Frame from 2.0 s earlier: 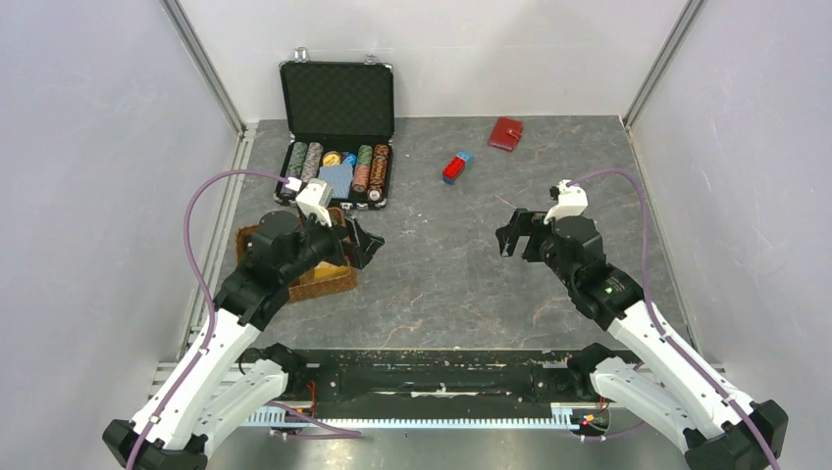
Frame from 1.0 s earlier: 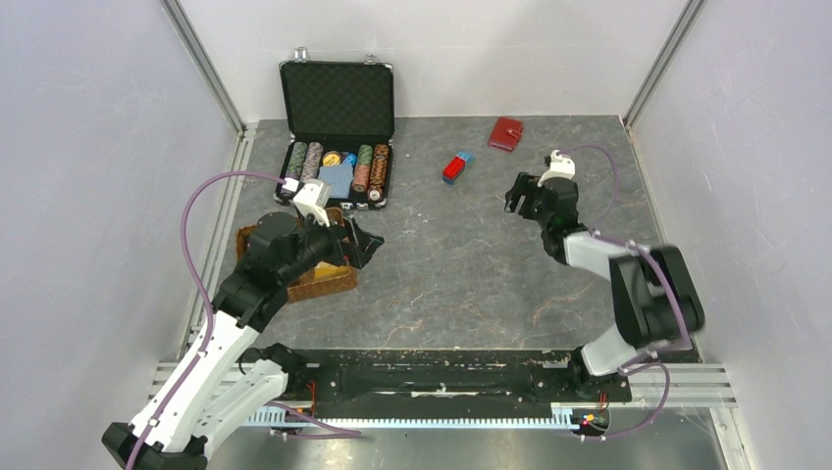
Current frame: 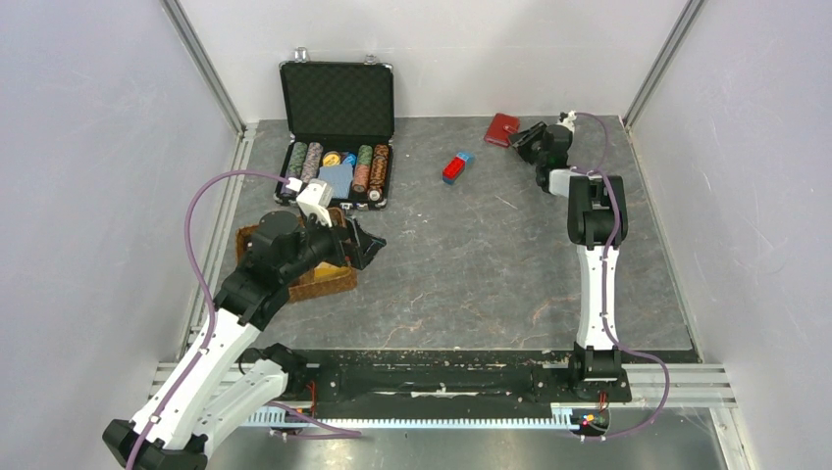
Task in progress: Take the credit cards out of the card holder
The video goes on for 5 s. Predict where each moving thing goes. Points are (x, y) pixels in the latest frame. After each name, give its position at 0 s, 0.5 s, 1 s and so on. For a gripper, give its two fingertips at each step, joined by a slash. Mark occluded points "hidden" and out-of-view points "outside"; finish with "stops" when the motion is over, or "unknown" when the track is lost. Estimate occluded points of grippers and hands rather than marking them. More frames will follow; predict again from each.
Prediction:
red card holder: (502, 130) (504, 134) (509, 160) (502, 219) (501, 235) (501, 236) (501, 237) (499, 242) (485, 271) (483, 281) (484, 283)
robot's right gripper: (512, 136)/(516, 140) (516, 145)/(516, 145) (523, 170)/(523, 170) (515, 237)/(515, 237) (508, 287)/(512, 287) (505, 227)/(520, 225) (497, 217)/(527, 214) (486, 223)/(510, 218) (452, 259)/(469, 246) (464, 261)/(482, 251) (483, 274)/(495, 271)

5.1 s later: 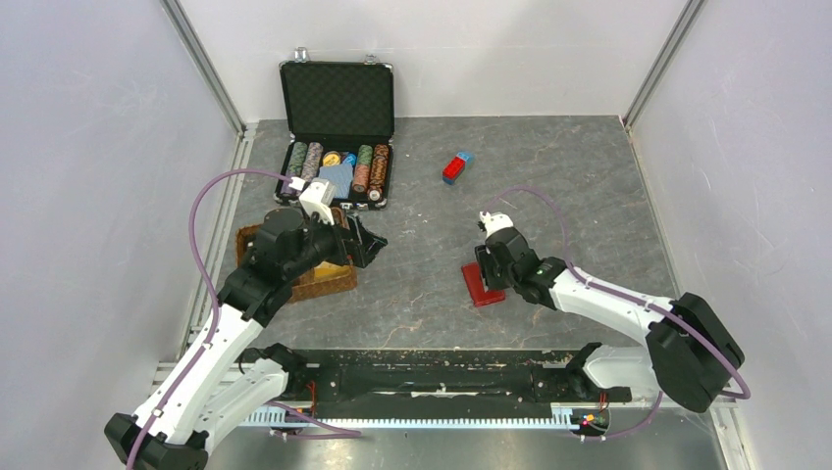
red card holder: (484, 283) (482, 282) (480, 278) (462, 290) (451, 290) (450, 292) (454, 294) (462, 296) (469, 297) stops
robot's left gripper: (355, 232)/(384, 239) (355, 232)/(384, 239) (358, 239)/(387, 244) (382, 270)/(409, 274) (407, 289)/(435, 294) (420, 296)/(448, 303) (428, 301)/(455, 309) (420, 297)/(448, 303) (424, 295)/(442, 299) (445, 293)/(456, 295) (469, 293)/(479, 295)
robot's right gripper: (482, 276)/(494, 273) (483, 278)/(492, 275) (486, 275)/(486, 275) (472, 289)/(472, 289) (465, 289)/(465, 289) (463, 283)/(463, 283) (467, 280)/(467, 280) (501, 287)/(501, 287) (515, 297)/(515, 297) (515, 295)/(515, 295) (507, 289)/(517, 289)

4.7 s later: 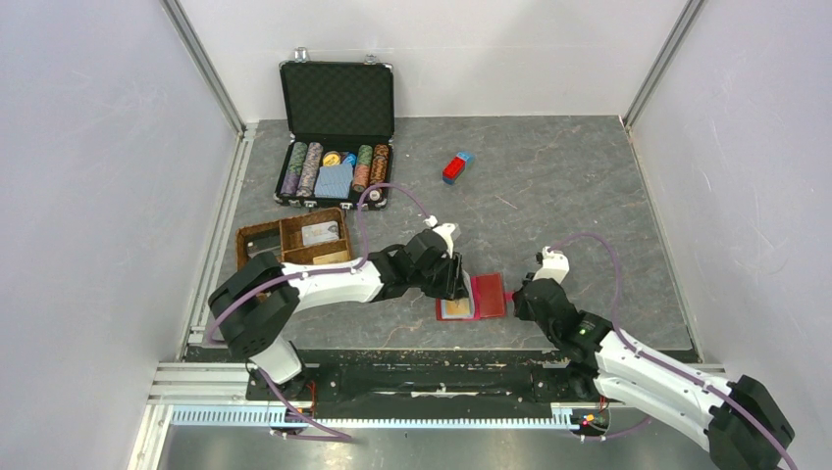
robot's left gripper: (457, 291)/(467, 293) (477, 290)/(488, 292) (478, 284)/(489, 286) (460, 277)/(468, 279) (452, 294)/(453, 294) (452, 296)/(454, 297) (442, 298)/(446, 298) stops
robot's right gripper: (515, 295)/(515, 295) (501, 280)/(510, 279) (481, 300)/(484, 299) (484, 308)/(487, 307) (473, 297)/(476, 296) (472, 303)/(475, 302) (471, 304)/(474, 303) (470, 305)/(473, 304) (467, 305)/(470, 305) (471, 304)/(471, 304) (482, 299)/(482, 299)

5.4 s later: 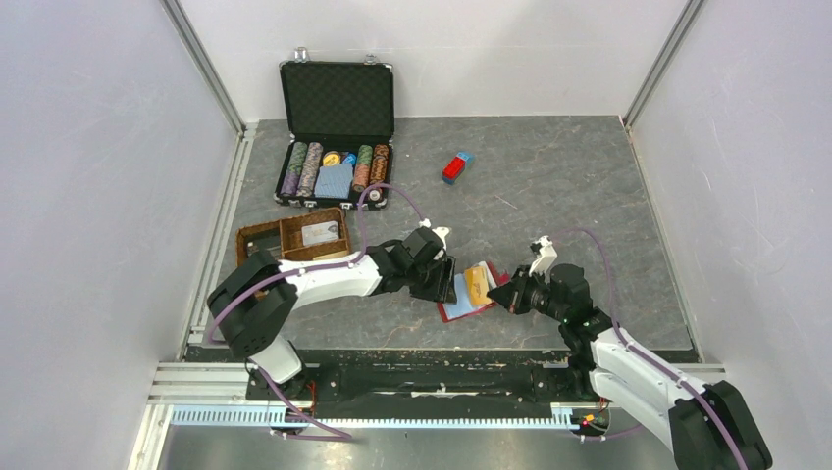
orange credit card: (477, 286) (472, 282) (459, 287) (454, 296) (441, 282) (391, 251) (325, 231) (310, 247) (313, 255) (322, 259) (327, 259)
robot's left gripper: (440, 297)/(455, 300) (428, 267)/(450, 275) (431, 270)/(449, 284) (441, 280)/(449, 287) (447, 282)/(447, 282) (392, 232)/(392, 232) (313, 223)/(313, 223) (304, 238)/(304, 238) (302, 248)/(302, 248) (310, 252)/(310, 252) (317, 252)/(317, 252)
robot's right gripper: (488, 293)/(488, 293) (483, 288)/(483, 288) (469, 291)/(469, 291) (469, 300)/(469, 300) (469, 301)/(471, 295) (473, 287)/(486, 271) (474, 280)/(496, 267) (471, 275)/(494, 263) stops

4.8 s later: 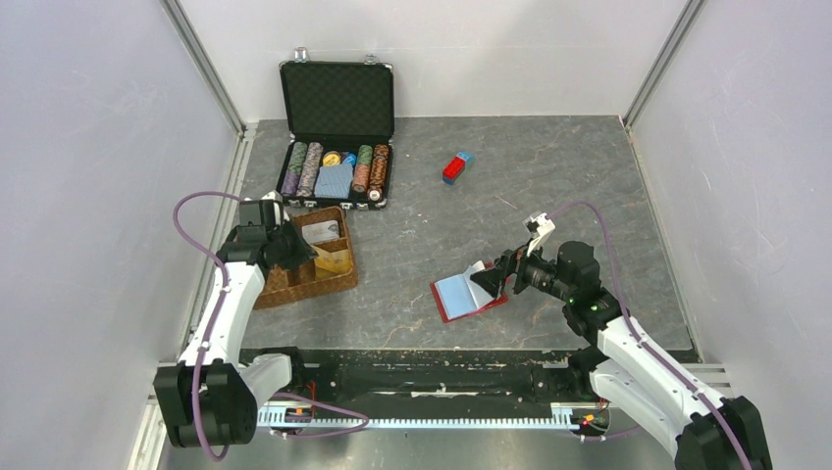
robot's left gripper: (316, 253)/(316, 253) (322, 250)/(322, 250) (323, 251)/(323, 251) (323, 257)/(325, 255) (319, 259)/(326, 253) (317, 257)/(326, 249) (318, 243)/(329, 235) (343, 253)/(354, 250) (352, 258)/(363, 255) stops
robot's right gripper: (472, 275)/(494, 261) (472, 272)/(495, 257) (472, 273)/(495, 259) (472, 274)/(494, 259) (472, 275)/(494, 260) (471, 273)/(494, 260) (471, 267)/(494, 258) (453, 287)/(469, 281) (439, 296)/(462, 285) (444, 303)/(467, 291) (446, 300)/(458, 295)

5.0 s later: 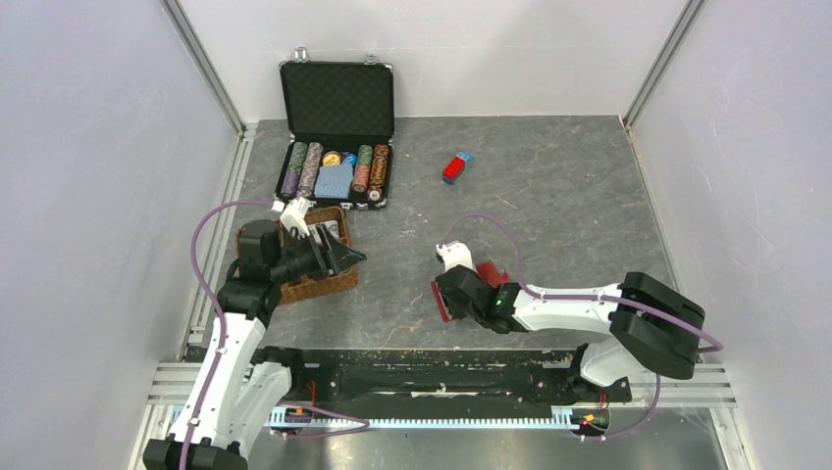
red card holder: (469, 292) (453, 296) (446, 303) (457, 306) (474, 306) stops
robot's left gripper: (351, 259)/(364, 255) (351, 259)/(364, 255) (369, 272)/(382, 270) (396, 292)/(412, 292) (417, 304)/(433, 305) (423, 301)/(440, 302) (420, 299)/(437, 298) (418, 299)/(438, 299) (429, 301)/(441, 302) (460, 300)/(462, 300) (475, 299)/(478, 299)
robot's right gripper: (446, 300)/(457, 295) (439, 301)/(441, 300) (444, 303)/(445, 303) (464, 308)/(465, 308) (472, 306)/(472, 306) (477, 302)/(480, 302) (473, 304)/(473, 304) (462, 300)/(463, 300) (476, 305)/(476, 305) (477, 303)/(478, 303) (478, 294)/(493, 294)

